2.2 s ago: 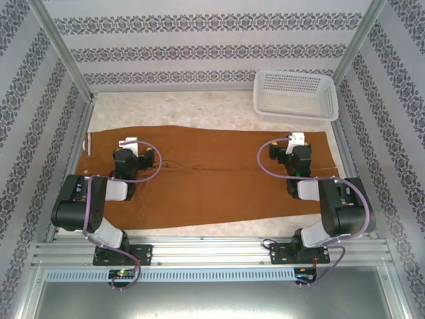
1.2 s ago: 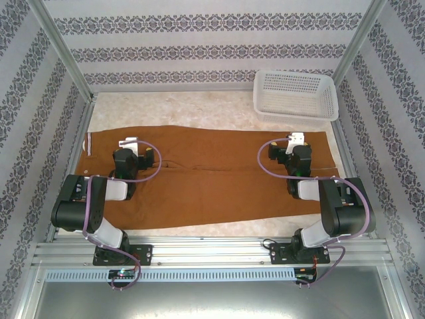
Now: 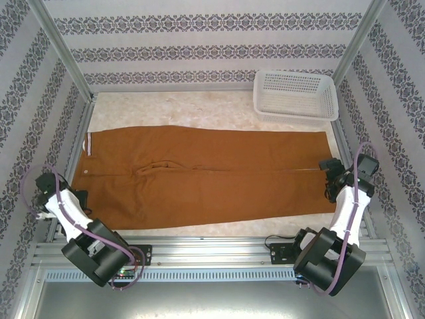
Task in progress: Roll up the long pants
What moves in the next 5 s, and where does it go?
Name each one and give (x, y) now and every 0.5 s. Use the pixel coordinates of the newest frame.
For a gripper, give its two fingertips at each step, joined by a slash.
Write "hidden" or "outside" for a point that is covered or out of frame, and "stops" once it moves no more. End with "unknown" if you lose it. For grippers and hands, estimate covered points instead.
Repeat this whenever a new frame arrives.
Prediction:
brown long pants: (199, 177) (199, 177) (198, 179) (198, 179) (198, 175) (199, 172) (198, 159) (197, 149) (199, 159) stops
robot's left gripper: (79, 229)/(82, 204) (82, 229)/(82, 206) (81, 215)/(81, 215) (82, 214)/(82, 213) (82, 212)/(82, 211) (82, 206)/(82, 205) (66, 172)/(66, 171) (65, 166)/(65, 165) (62, 180)/(62, 179) (64, 178)/(64, 177) (68, 167)/(67, 166)
robot's right gripper: (323, 166)/(329, 189) (321, 171)/(326, 194) (323, 187)/(326, 209) (319, 204)/(321, 222) (317, 216)/(318, 222) (322, 204)/(322, 205) (326, 168)/(326, 169) (332, 149)/(332, 150) (342, 161)/(342, 162) (339, 160)/(339, 160) (330, 146)/(330, 146)

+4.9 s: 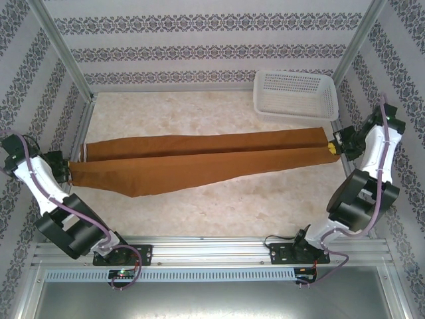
brown long pants: (198, 161) (198, 159) (198, 156) (198, 156) (198, 156) (201, 160) (202, 161) (202, 161) (203, 161) (206, 162) (209, 161)
robot's left gripper: (67, 169)/(67, 168) (74, 153)/(74, 152) (65, 140)/(65, 121) (102, 134)/(102, 134) (114, 151)/(114, 151) (114, 152)/(114, 151) (108, 147)/(119, 131) (109, 144)/(119, 127) (108, 146)/(118, 128) (107, 146)/(117, 128) (112, 136)/(113, 135)
robot's right gripper: (332, 148)/(332, 149) (322, 133)/(323, 134) (334, 113)/(345, 127) (299, 131)/(300, 131) (291, 154)/(292, 154) (297, 169)/(298, 170) (320, 146)/(341, 157) (320, 158)/(339, 168) (322, 158)/(335, 166) (330, 162)/(330, 162) (349, 139)/(350, 140)

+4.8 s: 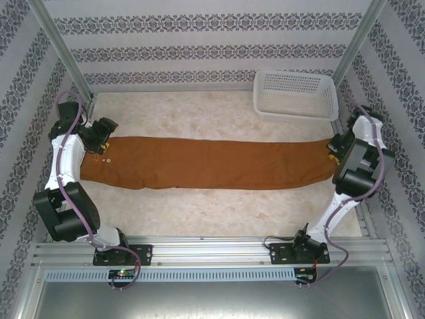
brown long pants: (207, 163) (211, 158) (196, 156) (182, 157) (177, 159) (171, 162) (170, 162) (172, 162) (174, 161) stops
robot's left gripper: (108, 144)/(116, 129) (112, 136)/(112, 135) (106, 143)/(117, 122) (106, 143)/(117, 122) (105, 143)/(116, 122) (112, 138)/(112, 137) (154, 144)/(154, 144) (158, 150)/(159, 150) (134, 167)/(134, 167) (121, 154)/(122, 154) (170, 159)/(170, 159)
robot's right gripper: (334, 159)/(334, 160) (360, 116)/(360, 117) (228, 111)/(228, 111) (138, 110)/(139, 111) (117, 135)/(131, 148) (142, 131)/(153, 138) (200, 161)/(201, 161) (211, 164)/(212, 164) (219, 163)/(220, 164) (221, 164)/(221, 164) (221, 159)/(221, 159)

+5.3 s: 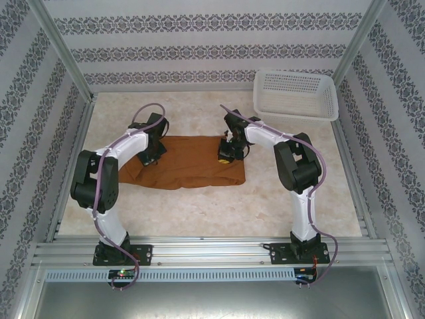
brown long pants: (176, 162) (176, 162) (176, 162) (176, 164) (178, 166) (185, 164) (193, 162) (197, 161) stops
robot's left gripper: (152, 159)/(152, 159) (111, 174)/(111, 174) (137, 170)/(137, 170) (144, 167)/(145, 167) (151, 167)/(151, 167) (164, 157)/(164, 157) (191, 138)/(191, 138) (169, 115)/(191, 107) (152, 158)/(174, 148) (149, 181)/(170, 169) (147, 181)/(168, 169)
robot's right gripper: (221, 161)/(222, 161) (222, 163)/(223, 163) (189, 158)/(190, 159) (179, 185)/(180, 185) (186, 151)/(187, 151) (225, 172)/(225, 172) (184, 200)/(185, 200) (176, 186)/(196, 174) (204, 189)/(218, 175) (209, 219)/(217, 194) (211, 224)/(216, 202)

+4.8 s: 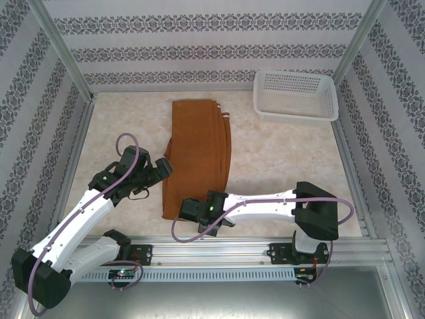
brown long pants: (197, 161) (197, 162) (197, 160) (197, 158) (197, 158) (199, 155) (201, 150) stops
robot's left gripper: (147, 181)/(168, 169) (146, 181)/(167, 169) (146, 180)/(167, 168) (162, 171)/(163, 170) (179, 172)/(179, 172) (168, 185)/(168, 185) (173, 179)/(173, 179) (174, 179)/(175, 179) (169, 145)/(169, 145) (191, 180)/(191, 180) (197, 183)/(197, 183)
robot's right gripper: (209, 223)/(215, 199) (216, 222)/(217, 210) (212, 210)/(212, 210) (212, 209)/(212, 208) (212, 210)/(213, 209) (213, 206)/(213, 206) (216, 196)/(217, 196) (221, 183)/(222, 182) stops

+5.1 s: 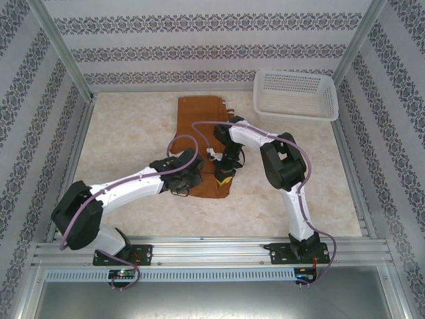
brown long pants: (203, 148) (203, 147) (205, 144) (206, 143) (206, 142) (207, 141) (207, 139) (204, 138) (204, 138) (204, 137) (207, 135)
robot's left gripper: (194, 180)/(194, 180) (168, 175)/(168, 175) (173, 171)/(173, 171) (172, 170)/(172, 170) (167, 165)/(167, 165) (187, 164)/(187, 163) (183, 173)/(183, 173) (177, 172)/(177, 172) (181, 170)/(181, 170) (170, 158)/(170, 158) (152, 143)/(153, 143)
robot's right gripper: (222, 184)/(222, 184) (219, 184)/(225, 182) (214, 161)/(216, 159) (212, 188)/(212, 188) (211, 181)/(211, 181) (211, 179)/(211, 179) (208, 178)/(209, 177) (212, 179)/(226, 164) (206, 191)/(211, 172) (202, 173)/(202, 172) (215, 171)/(215, 170)

